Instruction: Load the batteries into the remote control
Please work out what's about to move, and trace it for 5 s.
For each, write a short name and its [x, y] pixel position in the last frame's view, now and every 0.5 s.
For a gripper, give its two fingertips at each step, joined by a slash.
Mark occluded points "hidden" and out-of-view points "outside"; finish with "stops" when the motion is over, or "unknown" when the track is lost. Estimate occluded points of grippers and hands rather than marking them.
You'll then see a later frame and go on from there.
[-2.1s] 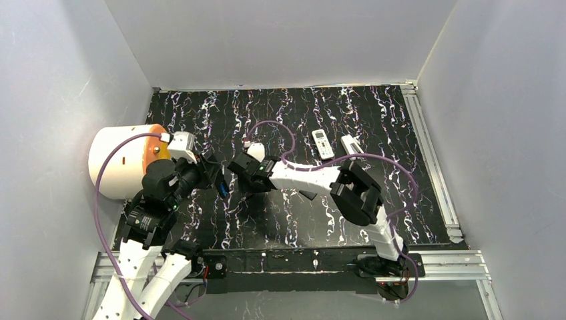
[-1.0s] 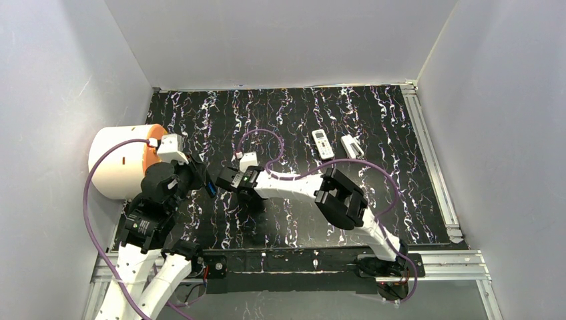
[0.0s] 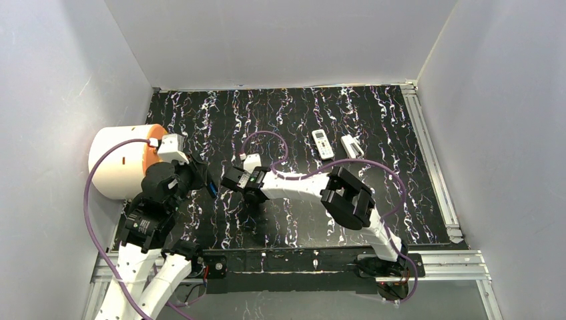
black remote control: [209, 180] [234, 188] [264, 183] [268, 179] [270, 177] [269, 177] [268, 177] [268, 176] [269, 171] [269, 157] [268, 146]
blue battery: hidden hidden hidden hidden [275, 187] [273, 186] [273, 186] [273, 185] [275, 180] [276, 164] [275, 151]
robot's left gripper: [204, 164]/[206, 163] [234, 172]/[235, 172] [267, 169]/[268, 168] [273, 163]/[273, 162] [271, 162]/[272, 162] [271, 161]/[271, 160] [271, 161]/[272, 161] [271, 161]/[272, 160] [271, 159]/[271, 158] [267, 139]/[267, 138] [264, 130]/[264, 129]
robot's right gripper: [256, 198]/[258, 198] [274, 195]/[276, 195] [276, 179]/[278, 178] [276, 189]/[278, 188] [277, 191]/[279, 190] [275, 191]/[278, 190] [275, 191]/[281, 190] [273, 184]/[281, 183] [270, 177]/[287, 176] [279, 150]/[295, 157] [284, 144]/[290, 154]

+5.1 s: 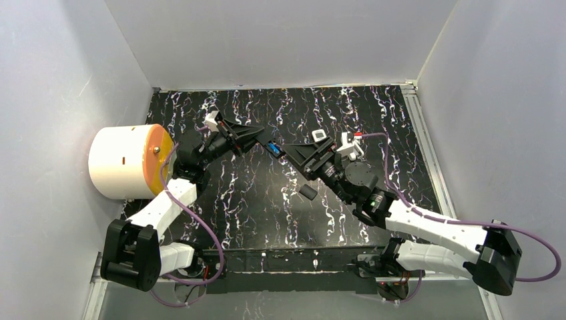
black remote control: [268, 144] [269, 146] [269, 146] [268, 146] [267, 149] [263, 158] [259, 166] [255, 169] stops
blue battery: [275, 149] [275, 151] [274, 150] [273, 152] [274, 157] [270, 167] [266, 175] [262, 178] stops
robot's left gripper: [264, 130]/[263, 128] [264, 131]/[263, 130] [264, 131]/[263, 130] [263, 132]/[263, 130] [263, 133]/[263, 132] [259, 141]/[259, 141] [257, 148]/[257, 148] [254, 151]/[255, 151] stops
robot's right gripper: [284, 145]/[288, 155] [282, 144]/[285, 154] [280, 144]/[283, 155] [278, 146]/[279, 152] [277, 147]/[283, 158] [305, 139]/[323, 146] [305, 172]/[327, 166] [303, 194]/[318, 185] [305, 199]/[316, 190] [305, 199]/[312, 193] [298, 189]/[307, 184]

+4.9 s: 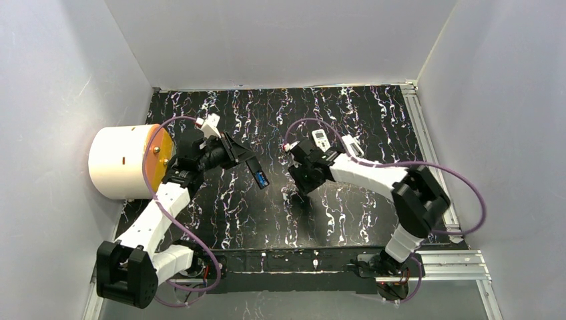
black battery cover: [302, 188] [278, 176] [267, 181] [265, 181] hidden hidden hidden hidden hidden hidden hidden
robot's right gripper: [301, 193]/[310, 187] [277, 179]/[285, 174] [266, 189]/[274, 184] [263, 187]/[272, 182] [263, 189]/[272, 183] [263, 191]/[272, 185] [261, 191]/[270, 185] [259, 190]/[268, 184] stops

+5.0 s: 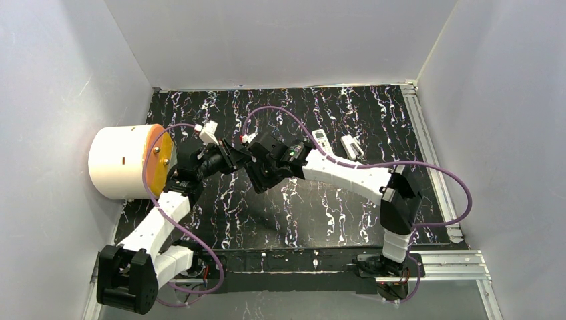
black remote control: [254, 174] [261, 173] [263, 163] [264, 152] [261, 147] [259, 145] [256, 143] [257, 143] [261, 154] [265, 154] [271, 147]
black battery cover: hidden hidden [269, 174] [270, 162] [268, 158] [267, 156] [265, 154] [265, 155] [267, 169] [269, 170] [272, 164]
robot's left gripper: [254, 159]/[255, 158] [259, 155]/[260, 154] [260, 145]/[261, 144] [261, 136]/[261, 135] [258, 133]/[258, 131] [257, 131]/[257, 130] [255, 130]/[255, 129] [254, 131]/[254, 130] [263, 137]/[263, 137] [263, 147]/[263, 147] [252, 148]/[261, 146]
robot's right gripper: [256, 189]/[265, 183] [260, 188]/[273, 181] [264, 177]/[285, 167] [268, 157]/[284, 162] [264, 150]/[270, 156] [262, 152]/[263, 154] [261, 150]/[262, 152] [261, 151]/[263, 152] [263, 169]/[270, 163] [258, 177]/[259, 176] [270, 159]/[272, 158]

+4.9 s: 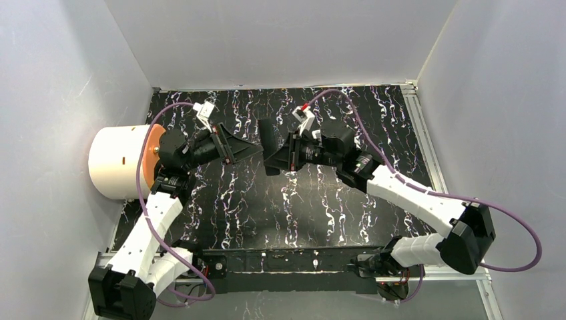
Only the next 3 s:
black remote control: [269, 147] [290, 151] [300, 156] stops
black battery cover: [272, 164] hidden hidden hidden hidden [306, 168] [306, 168]
robot's left gripper: [257, 146]/[262, 146] [231, 153]/[248, 147] [231, 161]/[249, 155] [229, 163]/[248, 158] [226, 164]/[246, 159] [211, 166]/[233, 161] [176, 165]/[204, 161]
robot's right gripper: [265, 162]/[267, 161] [298, 157]/[302, 156] [311, 159]/[314, 158] [308, 164]/[316, 159] [295, 165]/[307, 159] [324, 153]/[341, 150] [376, 137]/[406, 138]

